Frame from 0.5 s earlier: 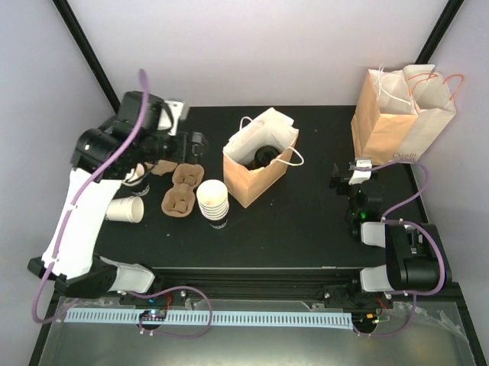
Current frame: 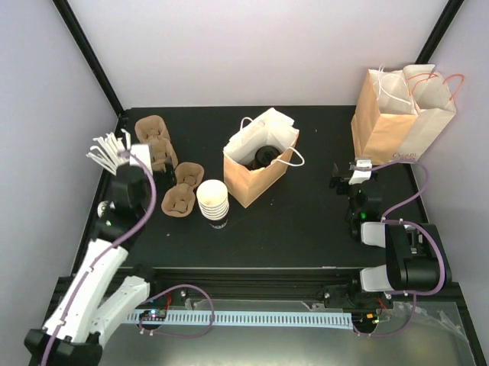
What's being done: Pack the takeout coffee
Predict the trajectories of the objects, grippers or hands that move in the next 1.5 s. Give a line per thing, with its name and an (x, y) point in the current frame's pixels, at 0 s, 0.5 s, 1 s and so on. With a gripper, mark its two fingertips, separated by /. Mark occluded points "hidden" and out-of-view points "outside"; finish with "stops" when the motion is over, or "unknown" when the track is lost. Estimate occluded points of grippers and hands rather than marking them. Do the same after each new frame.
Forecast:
left gripper: (134, 158)/(169, 158) (142, 163)/(174, 165) (146, 165)/(179, 167) (149, 166)/(182, 168)

